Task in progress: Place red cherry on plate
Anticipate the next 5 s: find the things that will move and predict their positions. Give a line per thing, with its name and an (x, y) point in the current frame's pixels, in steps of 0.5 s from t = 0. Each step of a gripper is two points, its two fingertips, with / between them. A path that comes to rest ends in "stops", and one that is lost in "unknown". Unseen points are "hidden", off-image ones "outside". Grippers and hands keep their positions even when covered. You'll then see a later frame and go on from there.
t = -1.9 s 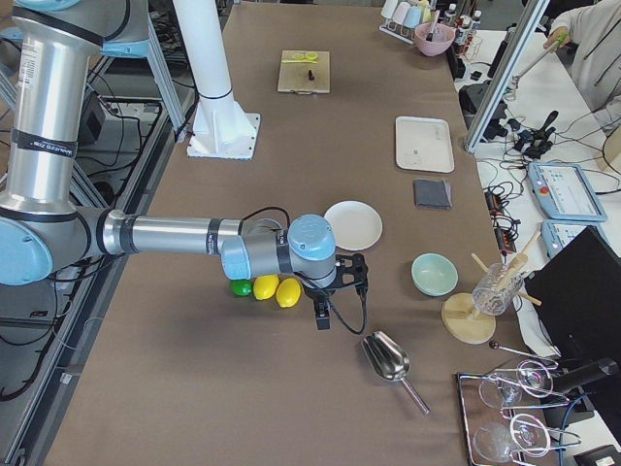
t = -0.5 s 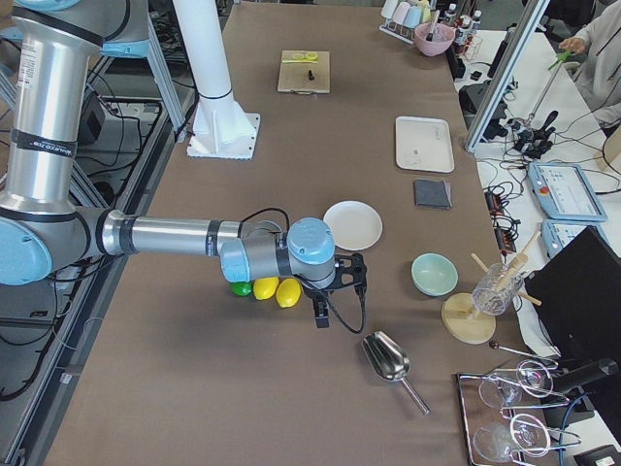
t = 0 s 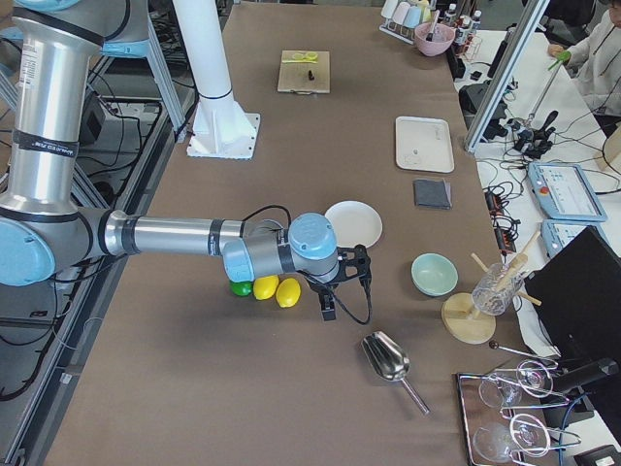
round white plate: (352, 225) (352, 225) (352, 225) (352, 225) (352, 225) (353, 221) (354, 209) (355, 197) (349, 180) (331, 155) (319, 139)
right black gripper: (330, 320)/(328, 315) (335, 303)/(333, 297) (332, 292)/(331, 286) (341, 279)/(340, 273) (353, 265)/(353, 259) (361, 251)/(361, 245) (361, 237)/(361, 232) (360, 223)/(360, 219) (354, 205)/(354, 201) (335, 177)/(335, 174) (322, 160)/(322, 157)
left black gripper: outside outside outside outside outside outside outside outside (333, 21)/(337, 21) (318, 44)/(321, 44) (308, 60)/(312, 60)

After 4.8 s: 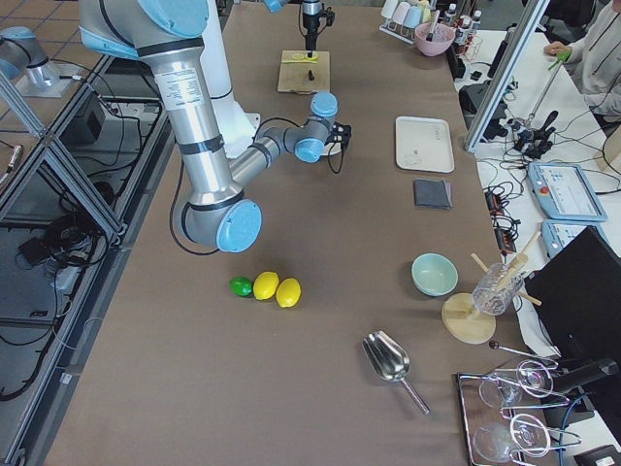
dark red cherry pair: (311, 75) (311, 75) (311, 75) (311, 75) (311, 75) (312, 78) (312, 86) (312, 94) (312, 113) (313, 131) (313, 139)
right black gripper: (324, 161)/(324, 158) (320, 159)/(320, 156) (315, 158)/(315, 155) (313, 158)/(313, 154) (312, 158)/(312, 154) (315, 163)/(315, 159) (325, 176)/(326, 171) (336, 189)/(336, 184) (338, 209)/(339, 204) (340, 225)/(340, 221) (343, 233)/(343, 228)
left black gripper: (309, 57)/(312, 57) (308, 65)/(312, 65) (307, 72)/(312, 72) (308, 74)/(311, 74) (309, 74)/(311, 74) (310, 77)/(312, 77) (312, 83)/(314, 83) (313, 90)/(316, 90) (313, 108)/(316, 108) (314, 121)/(318, 121) (318, 112)/(323, 112)

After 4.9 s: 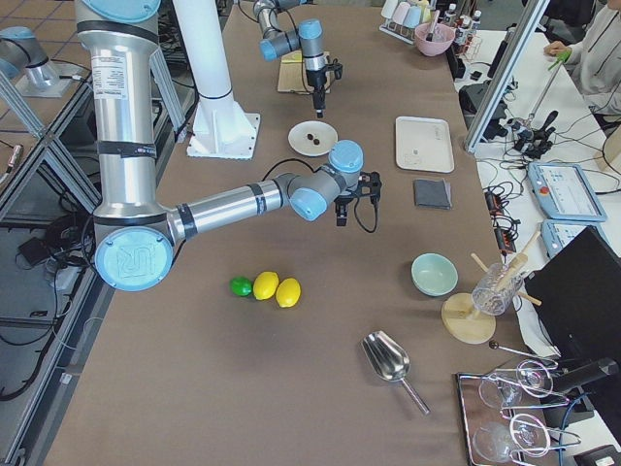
right black gripper: (342, 226)/(342, 221) (350, 268)/(349, 263) (359, 310)/(357, 304) (364, 341)/(362, 336) (360, 344)/(358, 338) (356, 346)/(354, 340) (359, 340)/(357, 334) (363, 331)/(361, 325) (365, 327)/(363, 321) (366, 323)/(364, 317) (367, 319)/(365, 313)
left black gripper: (317, 117)/(322, 117) (325, 79)/(330, 79) (333, 40)/(337, 40) (339, 11)/(343, 11) (339, 9)/(343, 9) (339, 7)/(343, 7) outside outside outside outside outside

